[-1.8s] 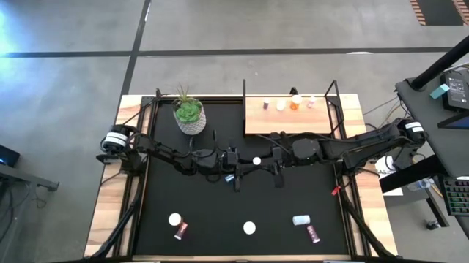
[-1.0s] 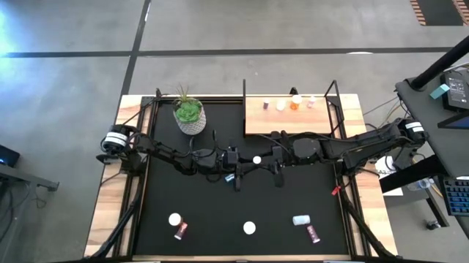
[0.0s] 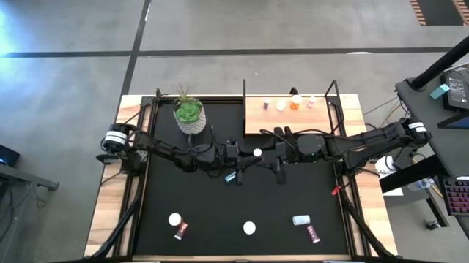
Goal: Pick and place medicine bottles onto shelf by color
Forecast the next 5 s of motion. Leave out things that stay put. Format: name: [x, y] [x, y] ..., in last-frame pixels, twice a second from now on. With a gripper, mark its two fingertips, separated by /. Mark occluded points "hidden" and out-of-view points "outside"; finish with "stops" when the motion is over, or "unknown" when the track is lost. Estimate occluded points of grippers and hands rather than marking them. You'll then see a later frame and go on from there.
small purple bottle with white cap: [257, 153] [257, 154] [257, 154] [257, 154] [257, 154] [257, 153] [264, 141] [276, 121] [274, 120] [270, 117] [268, 115]
right gripper: [256, 150]/[255, 164] [255, 146]/[255, 161] [255, 146]/[255, 161] [255, 147]/[255, 160] [255, 149]/[255, 159] [256, 150]/[256, 158] [264, 138]/[262, 145] [278, 119]/[274, 123] [276, 118]/[271, 122] [273, 115]/[267, 118] [272, 112]/[265, 115]

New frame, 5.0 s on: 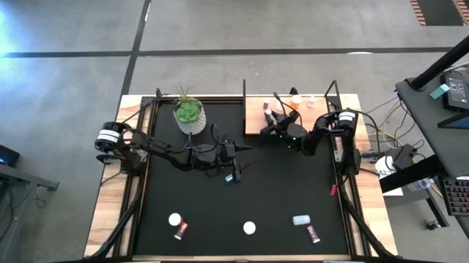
white medicine bottle: hidden hidden hidden hidden hidden hidden [224, 158] [224, 158] [224, 158] [240, 156] [256, 152]
left gripper: [254, 148]/[256, 161] [254, 148]/[256, 161] [254, 148]/[256, 161] [254, 148]/[256, 161] [253, 146]/[255, 160] [245, 152]/[248, 164] [225, 153]/[231, 165] [221, 154]/[226, 164] [221, 155]/[225, 162] [236, 153]/[240, 161] [251, 150]/[255, 159]
right gripper: [272, 112]/[265, 115] [271, 110]/[265, 114] [271, 110]/[265, 114] [272, 109]/[263, 113] [273, 109]/[264, 116] [270, 124]/[266, 135] [269, 137]/[266, 149] [269, 140]/[266, 152] [268, 140]/[266, 152] [267, 137]/[265, 150] [269, 140]/[270, 154]

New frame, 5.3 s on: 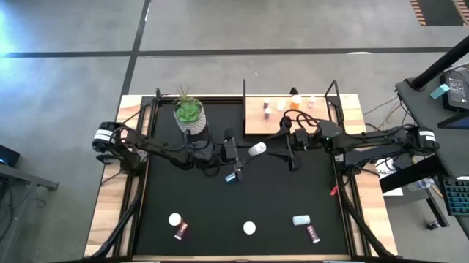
white medicine bottle: [257, 149] [257, 148] [257, 147] [258, 147] [267, 137] [279, 124] [285, 115] [282, 113] stops
left gripper: [252, 147]/[256, 156] [252, 145]/[256, 155] [252, 145]/[256, 155] [253, 142]/[259, 155] [251, 140]/[257, 153] [247, 137]/[253, 150] [245, 135]/[251, 148] [245, 135]/[251, 148] [245, 135]/[251, 148] [246, 152]/[250, 165] [222, 180]/[218, 194]
right gripper: [262, 140]/[265, 153] [253, 140]/[256, 154] [254, 142]/[256, 152] [255, 143]/[257, 151] [267, 133]/[266, 140] [280, 120]/[276, 126] [288, 112]/[281, 117] [286, 110]/[278, 113] [286, 108]/[276, 112] [285, 108]/[276, 114] [270, 147]/[269, 159]

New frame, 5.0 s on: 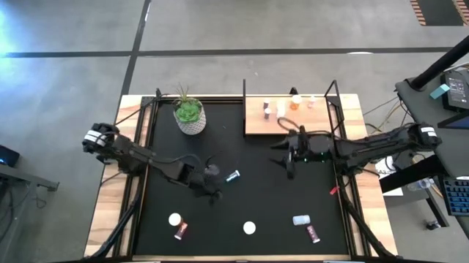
orange bottle with white cap: [177, 220] [177, 220] hidden hidden hidden hidden hidden hidden hidden hidden [235, 175]
left gripper: [222, 180]/[218, 194] [188, 207]/[177, 216] [182, 218]/[170, 225] [183, 217]/[170, 225] [183, 217]/[171, 225] [182, 217]/[171, 224] [182, 216]/[172, 224] [185, 213]/[176, 221] [202, 198]/[196, 206] [220, 182]/[216, 191] [235, 170]/[232, 180]
right gripper: [270, 147]/[269, 159] [266, 175]/[268, 188] [262, 182]/[265, 194] [261, 182]/[264, 195] stops

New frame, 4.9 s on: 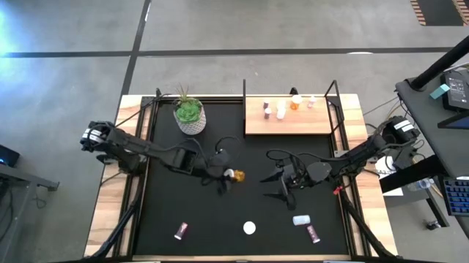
orange bottle with white cap: [234, 175] [237, 174] [238, 181] [245, 184] [246, 184] [247, 182] [258, 168] [283, 141] [303, 128] [307, 120] [303, 116]
left gripper: [234, 170]/[232, 180] [236, 169]/[234, 179] [237, 175]/[234, 186] [243, 178]/[240, 188] [244, 178]/[242, 188] [247, 175]/[244, 189] [248, 169]/[249, 186] [247, 161]/[253, 179] [247, 158]/[253, 176] [246, 155]/[252, 174] [244, 155]/[250, 173]
right gripper: [259, 182]/[262, 195] [254, 183]/[256, 197] [251, 178]/[252, 193] [245, 176]/[244, 191] [245, 178]/[244, 189] [248, 178]/[245, 187] [260, 164]/[256, 173] [288, 139]/[282, 146] [308, 127]/[299, 132] [312, 120]/[302, 124] [308, 117]/[298, 119]

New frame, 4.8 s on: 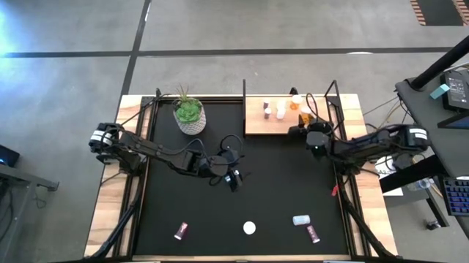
orange bottle with white cap: [306, 116] [299, 116] [295, 115] [295, 115] [297, 115] [296, 115] [296, 115] [295, 115] [292, 114] hidden hidden
right gripper: [311, 117]/[300, 119] [304, 116]/[294, 119] [300, 116]/[290, 119] [300, 116]/[290, 119] [302, 115]/[291, 118] [302, 115]/[290, 118] [303, 114]/[291, 118] [301, 112]/[290, 117] [298, 109]/[289, 116] stops

